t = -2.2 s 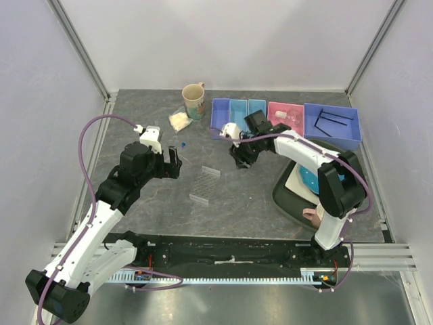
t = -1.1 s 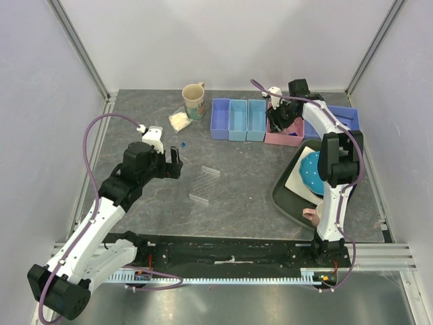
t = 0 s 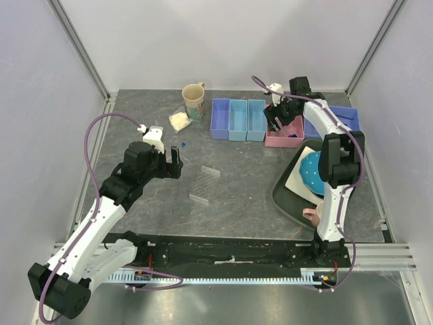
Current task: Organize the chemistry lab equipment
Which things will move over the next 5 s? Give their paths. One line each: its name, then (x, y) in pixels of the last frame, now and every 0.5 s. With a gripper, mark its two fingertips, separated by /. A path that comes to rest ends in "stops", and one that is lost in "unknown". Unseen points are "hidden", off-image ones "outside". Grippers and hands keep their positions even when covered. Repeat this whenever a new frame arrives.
blue-capped test tube: (157, 128) (157, 128) (157, 128) (157, 128) (157, 128) (157, 128) (157, 128) (157, 128) (157, 128) (156, 133) (180, 157)
robot's left gripper: (159, 160)/(181, 163) (159, 160)/(181, 163) (162, 164)/(184, 167) (150, 165)/(170, 170) (159, 154)/(174, 160) (159, 134)/(170, 134) (158, 131)/(167, 128) (156, 134)/(164, 132) (156, 134)/(162, 133) (158, 134)/(158, 134) (164, 141)/(164, 141)
robot's right gripper: (270, 130)/(280, 120) (275, 124)/(290, 109) (271, 144)/(287, 131) (267, 154)/(280, 140) (267, 154)/(280, 140) (267, 154)/(281, 140) (268, 154)/(281, 140) (268, 154)/(281, 141) (268, 155)/(282, 141) (269, 155)/(283, 142) (266, 166)/(275, 148)

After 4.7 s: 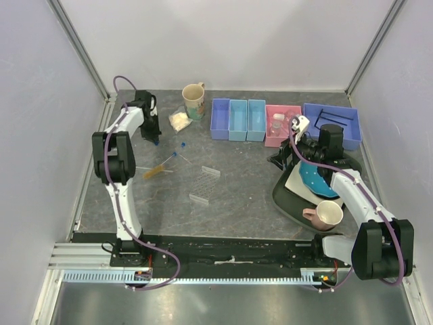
blue-capped test tube: (156, 137) (198, 171) (239, 205) (248, 208) (251, 209) (250, 208) (243, 198) (235, 183) (232, 176) (232, 176) hidden
robot's left gripper: (158, 142)/(158, 142) (186, 159)/(186, 159) (233, 211)/(233, 211) (251, 216)/(251, 216) (250, 217)/(250, 217) (250, 216)/(250, 216) (233, 193)/(239, 198) (226, 173)/(234, 178) (230, 167)/(233, 168) (223, 171)/(223, 171) (197, 159)/(197, 159)
robot's right gripper: (268, 158)/(281, 143) (267, 178)/(271, 157) (268, 202)/(259, 177) (263, 211)/(255, 198) (258, 211)/(256, 208) (256, 212)/(255, 209) (251, 203)/(250, 200) (234, 187)/(234, 184) (232, 183)/(232, 181) (237, 188)/(239, 173) (254, 174)/(261, 155)

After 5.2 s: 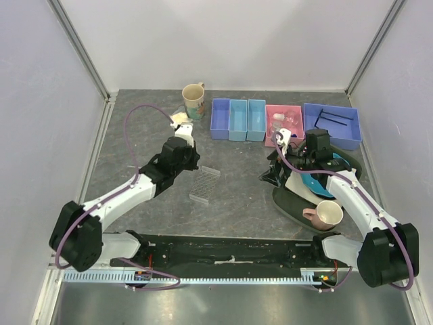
blue-capped test tube: hidden hidden hidden hidden hidden hidden (181, 149) (181, 149) (181, 149) (187, 144) (225, 164)
robot's left gripper: (198, 155)/(198, 155) (203, 152)/(203, 152) (202, 158)/(202, 158) (203, 160)/(203, 160) (197, 162)/(208, 163) (174, 146)/(195, 146) (181, 141)/(189, 142) (180, 151)/(186, 151) (184, 151)/(184, 151) (185, 141)/(185, 141) (226, 162)/(226, 162)
robot's right gripper: (259, 177)/(267, 158) (260, 176)/(267, 157) (260, 177)/(267, 157) (260, 177)/(267, 157) (260, 177)/(267, 157) (260, 177)/(267, 157) (260, 177)/(267, 157) (260, 177)/(267, 158) (260, 178)/(267, 159) (259, 179)/(265, 160) (251, 185)/(252, 167)

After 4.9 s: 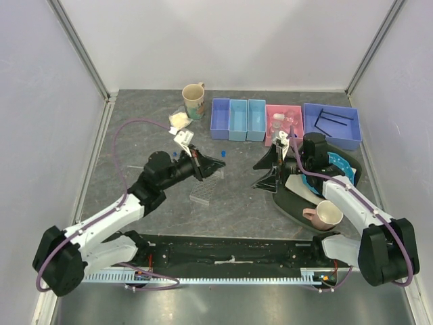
blue-capped test tube: (223, 164) (242, 163) (244, 165) (247, 169) (249, 175) (250, 182) (246, 182) (229, 182) (202, 177) hidden (197, 171)
robot's left gripper: (223, 161)/(223, 161) (243, 161)/(243, 161) (249, 161)/(249, 161) (243, 162)/(254, 165) (232, 158)/(248, 160) (244, 177)/(254, 177) (250, 179)/(251, 179) (241, 183)/(241, 183) (200, 168)/(201, 168) (195, 169)/(195, 169) (198, 165)/(198, 165)
robot's right gripper: (251, 185)/(253, 168) (246, 181)/(246, 168) (245, 175)/(246, 171) (246, 178)/(246, 176) (250, 185)/(250, 183) (251, 189)/(251, 187) (250, 190)/(250, 188) (251, 197)/(251, 182) (252, 198)/(254, 177) stops

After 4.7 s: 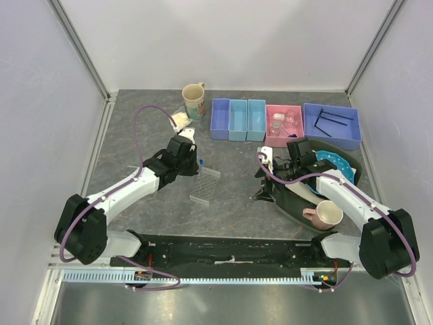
robot's left gripper: (197, 167)/(197, 167) (199, 167)/(199, 167) (200, 171)/(202, 171) (194, 170)/(206, 171) (180, 159)/(198, 160) (161, 156)/(183, 157) (164, 147)/(180, 152) (166, 159)/(177, 164) (164, 159)/(172, 162) (168, 160)/(172, 161) (176, 159)/(176, 159)

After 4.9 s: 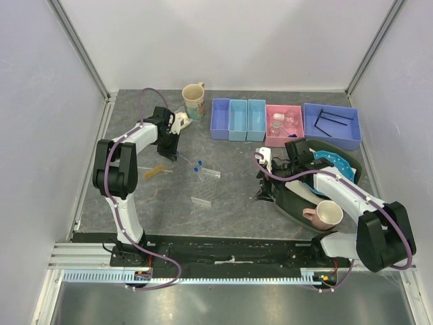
blue-capped test tube: (171, 159) (182, 157) (197, 157) (219, 161) (241, 164) (244, 166) (244, 172) (244, 176) (245, 180) stops
robot's left gripper: (175, 159)/(175, 159) (180, 149)/(180, 149) (209, 164)/(209, 164) (236, 163)/(237, 163) (243, 162)/(243, 162) (245, 163)/(245, 163) (229, 160)/(242, 160) (228, 162)/(241, 163) (243, 173)/(249, 173) (243, 176)/(246, 177) (244, 177)/(245, 177)
robot's right gripper: (254, 197)/(256, 177) (254, 197)/(256, 176) (246, 189)/(247, 172) (243, 183)/(244, 169) (242, 177)/(243, 173) (243, 176)/(243, 175) (245, 179)/(245, 178) (246, 186)/(246, 185) stops

